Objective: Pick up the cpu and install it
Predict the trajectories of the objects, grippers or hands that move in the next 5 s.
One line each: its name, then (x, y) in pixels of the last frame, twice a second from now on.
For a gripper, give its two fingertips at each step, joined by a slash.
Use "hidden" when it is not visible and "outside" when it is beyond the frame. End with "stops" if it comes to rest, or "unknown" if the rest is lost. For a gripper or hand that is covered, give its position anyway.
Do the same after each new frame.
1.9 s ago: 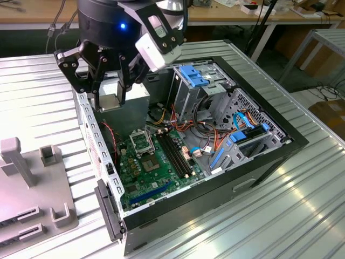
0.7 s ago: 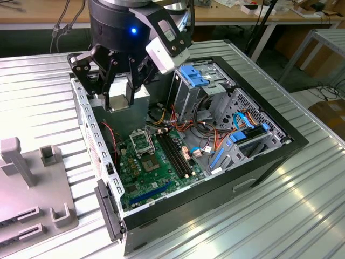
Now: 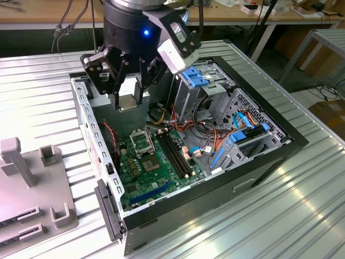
square silver CPU chip: (127, 103) (137, 101) (146, 100) (155, 99) (155, 99) (155, 99) (155, 100) stops
gripper: (138, 101)/(118, 106) (145, 101)/(126, 105) (153, 99)/(135, 104) (161, 99)/(144, 103) (161, 98)/(144, 103) (161, 98)/(144, 103) (161, 99)/(144, 104) stops

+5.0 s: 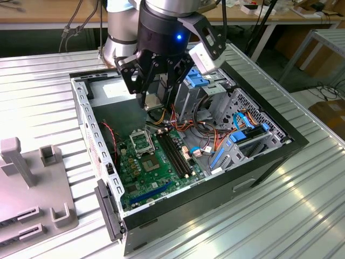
square silver CPU chip: (153, 101) (152, 102) (151, 102) (151, 102) (150, 103) (150, 104) (150, 107) (153, 112) (154, 115) stops
gripper: (159, 100)/(142, 105) (158, 101)/(141, 105) (158, 101)/(140, 105) (157, 101)/(140, 106) (157, 101)/(140, 106) (157, 102)/(140, 106) (157, 107)/(140, 112) (159, 112)/(141, 117) (161, 114)/(145, 119) stops

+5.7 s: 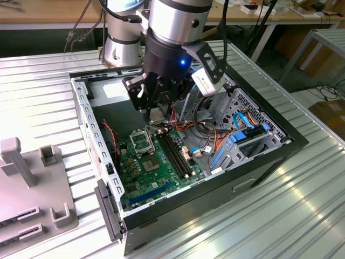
square silver CPU chip: (157, 115) (157, 115) (157, 116) (156, 118) (156, 123) (155, 128) (155, 129) (155, 129) (154, 130) (154, 132) (154, 135)
gripper: (163, 114)/(146, 119) (164, 115)/(147, 119) (163, 115)/(146, 120) (162, 118)/(146, 122) (161, 124)/(145, 128) (160, 127)/(145, 132) (160, 127)/(145, 132) (160, 128)/(144, 132) (160, 129)/(144, 133) (159, 131)/(144, 136) (160, 134)/(144, 138)

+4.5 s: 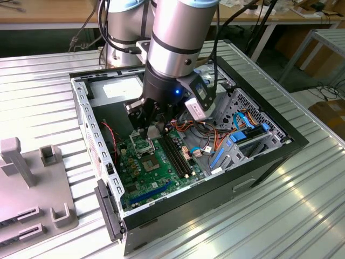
square silver CPU chip: (154, 132) (154, 135) (154, 137) (154, 140) (154, 142) (154, 144) (154, 144) (153, 144) (153, 146) (153, 148) (153, 151)
gripper: (159, 131)/(144, 136) (160, 134)/(144, 138) (160, 137)/(145, 141) (160, 139)/(145, 143) (160, 142)/(145, 146) (160, 143)/(145, 147) (160, 143)/(145, 147) (160, 143)/(145, 147) (159, 144)/(145, 148) (159, 147)/(144, 151) (159, 150)/(145, 155)

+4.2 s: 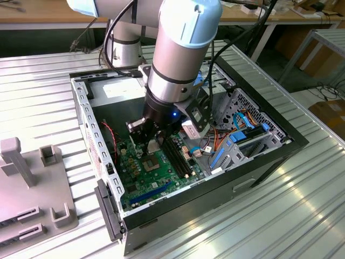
square silver CPU chip: (153, 146) (153, 149) (153, 152) (153, 155) (153, 157) (152, 159) (152, 160) stops
gripper: (159, 145)/(144, 149) (159, 148)/(144, 152) (158, 151)/(144, 156) (157, 153)/(144, 158) (158, 155)/(144, 160) (158, 157)/(144, 162) (158, 159)/(144, 163) stops

